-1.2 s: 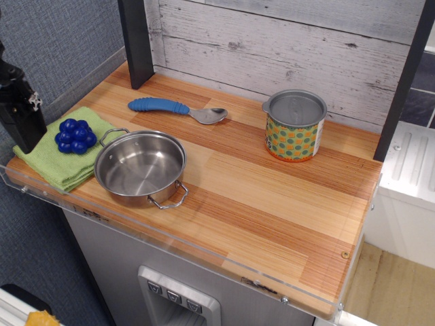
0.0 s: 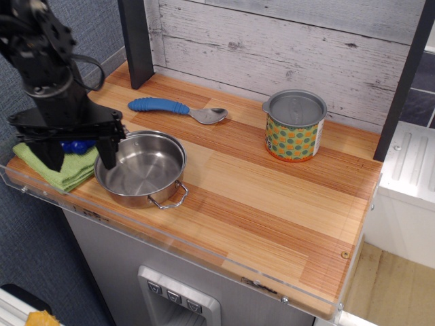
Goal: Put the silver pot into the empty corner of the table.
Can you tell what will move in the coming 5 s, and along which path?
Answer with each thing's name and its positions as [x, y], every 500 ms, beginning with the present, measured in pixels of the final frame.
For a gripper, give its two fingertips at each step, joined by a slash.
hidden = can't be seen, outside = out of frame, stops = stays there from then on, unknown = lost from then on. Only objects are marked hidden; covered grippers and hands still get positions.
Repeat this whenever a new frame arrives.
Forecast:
silver pot: [141, 168] [142, 168] [143, 168] [167, 168] [198, 174] [238, 192] [278, 209] [294, 214] stops
black robot gripper: [56, 170]/[110, 168] [75, 177]/[115, 176] [94, 183]/[120, 183] [118, 173]/[133, 175] [147, 173]/[156, 175] [187, 186]/[196, 189] [226, 200]/[235, 202] [241, 205]/[251, 208] [239, 208]/[262, 213] [225, 182]/[265, 191] [212, 137]/[260, 147]

